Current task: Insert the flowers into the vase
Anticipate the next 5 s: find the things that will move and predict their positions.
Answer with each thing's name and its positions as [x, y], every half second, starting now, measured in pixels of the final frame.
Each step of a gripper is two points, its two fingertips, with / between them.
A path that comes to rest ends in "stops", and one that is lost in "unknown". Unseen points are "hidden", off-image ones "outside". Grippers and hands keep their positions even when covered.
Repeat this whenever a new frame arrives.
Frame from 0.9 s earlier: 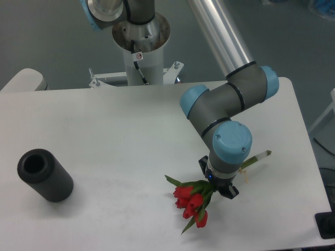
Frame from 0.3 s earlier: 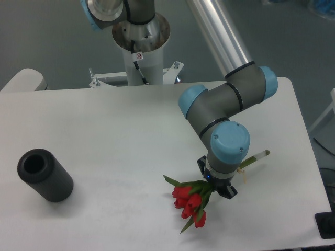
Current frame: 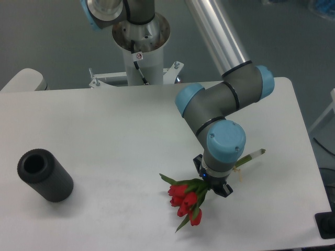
red tulip bouquet: [200, 189] [174, 189] [134, 194] [93, 196] [60, 189] [27, 165] [9, 146] [3, 139] [3, 145] stops
gripper: [208, 185]/[208, 185] [183, 183]/[183, 183] [146, 187]/[146, 187] [99, 190]/[99, 190] [78, 187]/[78, 187] [34, 168]/[34, 168] [1, 148]/[1, 148] outside outside outside outside

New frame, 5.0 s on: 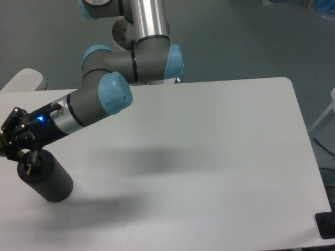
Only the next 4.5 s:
red tulip bouquet: [4, 146] [7, 149] [12, 156] [13, 159] stops
gripper: outside [3, 161]/[2, 153] [14, 170]/[10, 151] [45, 177]/[35, 145] [81, 180]/[65, 149] [125, 188]/[104, 159] [173, 204]/[149, 181] [215, 207]/[188, 188] [237, 204]/[212, 185] [246, 196]/[223, 174]

